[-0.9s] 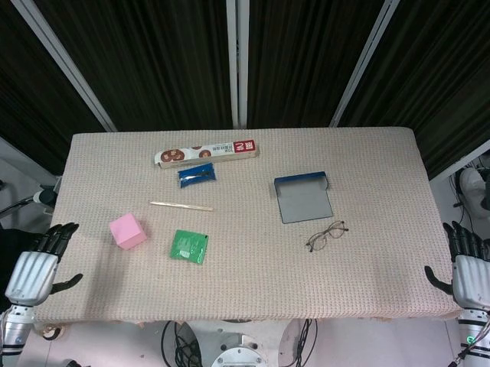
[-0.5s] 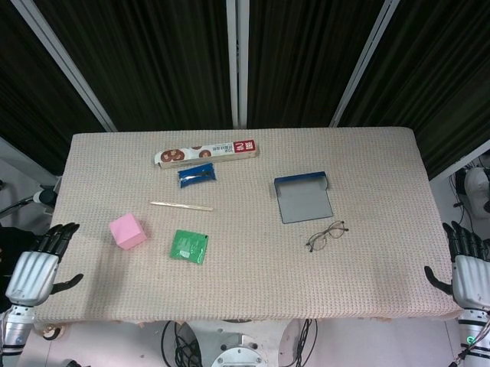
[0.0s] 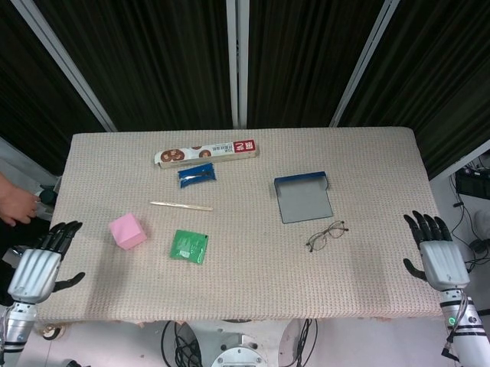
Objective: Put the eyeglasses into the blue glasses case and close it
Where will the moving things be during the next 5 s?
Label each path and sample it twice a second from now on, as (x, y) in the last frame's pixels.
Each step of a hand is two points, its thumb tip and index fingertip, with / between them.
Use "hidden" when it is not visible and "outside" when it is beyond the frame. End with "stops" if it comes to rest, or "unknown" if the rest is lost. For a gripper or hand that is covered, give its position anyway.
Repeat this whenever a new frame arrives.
wire-rimmed eyeglasses: (327, 236) (327, 236) (327, 236) (327, 236) (328, 235) (324, 226) (310, 209) (303, 194) (303, 189) (303, 189) (307, 192)
left robot hand: (84, 274)/(82, 223) (88, 273)/(86, 223) (87, 274)/(86, 223) (84, 274)/(81, 223) (82, 274)/(80, 223) (81, 274)/(78, 224) (76, 276)/(73, 225) (73, 275)/(69, 224) stops
right robot hand: (405, 259)/(405, 215) (363, 241)/(343, 209) (338, 237)/(321, 214) (329, 234)/(317, 218) (326, 231)/(319, 221) (324, 222)/(320, 214) (313, 206)/(310, 199) (305, 193)/(303, 186) (305, 189)/(303, 182) (305, 189)/(304, 183) (308, 191)/(308, 185)
human hand: (15, 225)/(29, 222) (23, 216)/(38, 217) (11, 256)/(13, 265) outside (6, 237)/(22, 233) (10, 238)/(26, 233) outside outside outside outside outside

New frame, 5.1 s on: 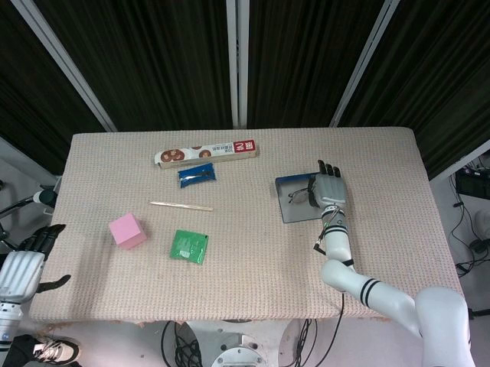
wire-rimmed eyeglasses: (308, 193) (305, 191) (303, 191) (302, 191) (302, 191) (302, 191) (297, 184) (293, 180) (300, 188) (319, 211) (334, 234)
blue glasses case: (304, 196) (305, 196) (305, 196) (305, 196) (305, 196) (305, 196) (299, 188) (296, 180) (302, 188) (320, 212) (335, 232)
left robot hand: (70, 276)/(65, 225) (68, 275)/(64, 225) (66, 276)/(62, 225) (69, 277)/(65, 227) (69, 276)/(65, 227) (63, 274)/(58, 225) (63, 275)/(57, 225) (63, 276)/(57, 226) (66, 276)/(60, 226) (73, 275)/(69, 226) (77, 276)/(75, 226)
right robot hand: (309, 192)/(309, 186) (305, 190)/(305, 183) (297, 191)/(295, 162) (324, 219)/(313, 180) (325, 225)/(315, 187) (320, 218)/(310, 185) (312, 209)/(303, 181) (305, 199)/(300, 183) (313, 201)/(311, 192) (338, 218)/(335, 209) (352, 234)/(349, 226)
human hand: outside outside outside outside outside outside (2, 219)/(10, 217) outside (11, 244)/(22, 236) outside outside

